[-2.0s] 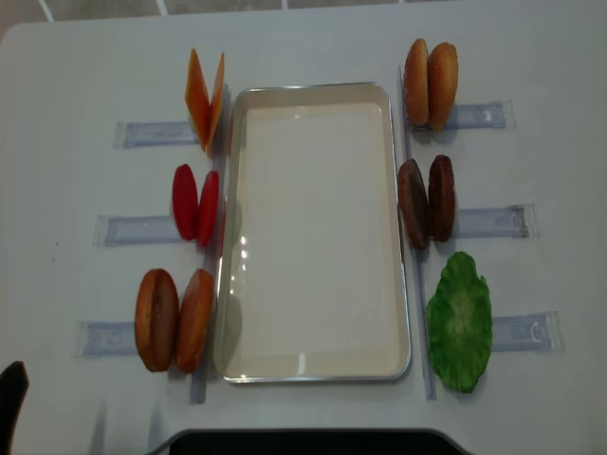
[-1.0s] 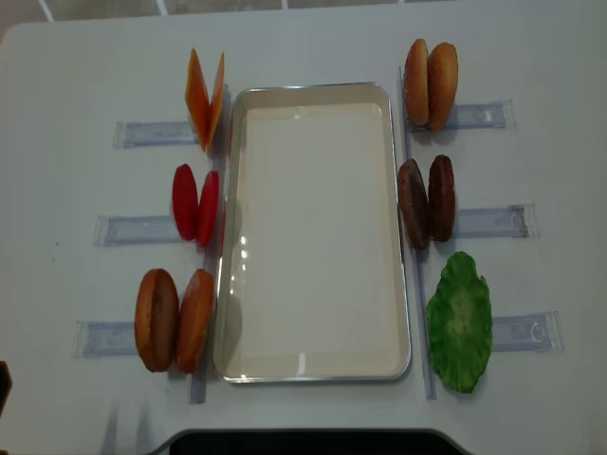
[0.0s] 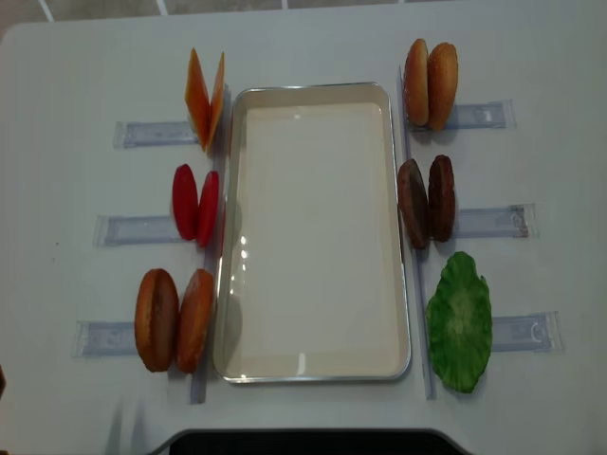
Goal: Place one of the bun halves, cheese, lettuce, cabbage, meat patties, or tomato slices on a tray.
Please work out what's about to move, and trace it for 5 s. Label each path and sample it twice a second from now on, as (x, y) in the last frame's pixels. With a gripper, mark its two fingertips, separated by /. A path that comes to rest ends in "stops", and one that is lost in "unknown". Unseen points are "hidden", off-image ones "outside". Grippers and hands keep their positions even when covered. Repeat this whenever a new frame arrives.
bun bottom half: (194, 320) (194, 320) (194, 320) (194, 320) (194, 320) (194, 320) (194, 320) (194, 320) (194, 320) (194, 315) (232, 282)
black robot gripper: (0, 369)/(2, 452) (0, 370)/(2, 452) (10, 372)/(3, 441) (28, 375)/(4, 421) (53, 361)/(18, 389) (93, 314)/(58, 331) (141, 283)/(104, 293) (207, 289)/(164, 294) (228, 301)/(184, 303) (212, 313)/(188, 310) (242, 279)/(222, 276)

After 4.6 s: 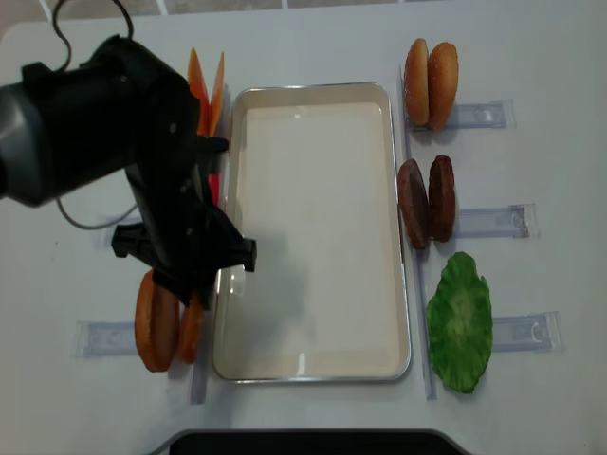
bun bottom half: (193, 311) (248, 271) (302, 230) (321, 218) (316, 224) (311, 230) (303, 234) (296, 239) stops
black robot gripper: (207, 308)/(187, 305) (255, 267)/(236, 265) (304, 227)/(286, 225) (320, 215)/(302, 214) (313, 222)/(295, 221) (307, 229)/(289, 227) (297, 217)/(272, 217) (287, 206)/(256, 208) (267, 168)/(231, 171) (218, 104)/(177, 106) (98, 114)/(52, 112)

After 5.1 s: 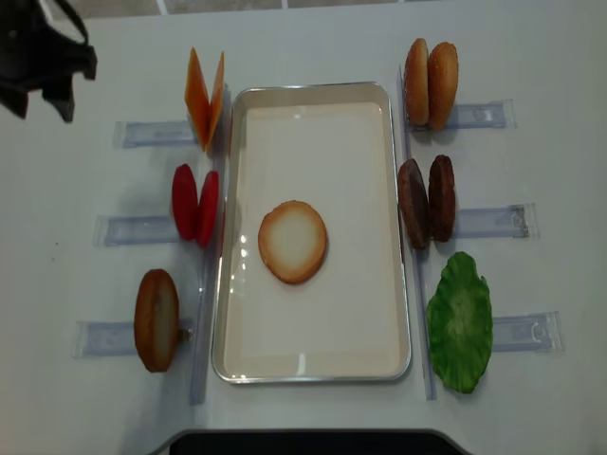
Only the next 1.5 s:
black robot gripper: (69, 120)/(23, 118) (65, 312)/(30, 333) (40, 365)/(22, 425) (17, 361)/(7, 446)

